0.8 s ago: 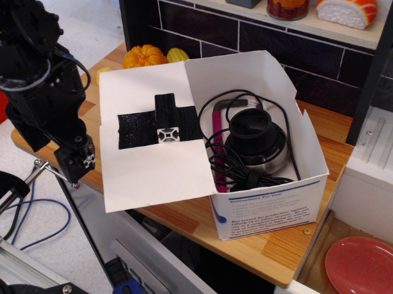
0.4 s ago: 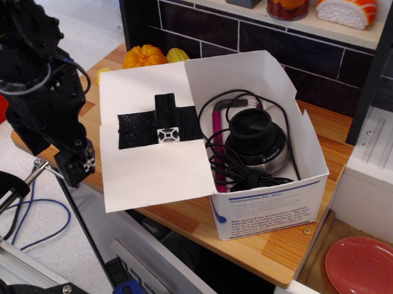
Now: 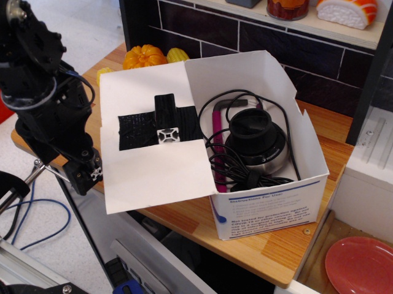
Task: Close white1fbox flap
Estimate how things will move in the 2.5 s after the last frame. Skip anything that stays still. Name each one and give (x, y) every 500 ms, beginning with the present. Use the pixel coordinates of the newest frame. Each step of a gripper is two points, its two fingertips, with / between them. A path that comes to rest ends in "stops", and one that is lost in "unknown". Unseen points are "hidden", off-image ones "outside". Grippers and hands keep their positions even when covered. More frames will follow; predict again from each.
white cardboard box flap: (154, 137) (164, 122) (173, 107) (197, 104) (231, 109) (258, 113)
black robot gripper: (82, 195)/(45, 164) (97, 157)/(62, 122) (113, 119)/(78, 81) (149, 109)/(113, 70) (199, 117)/(161, 79) (238, 123)/(199, 86)

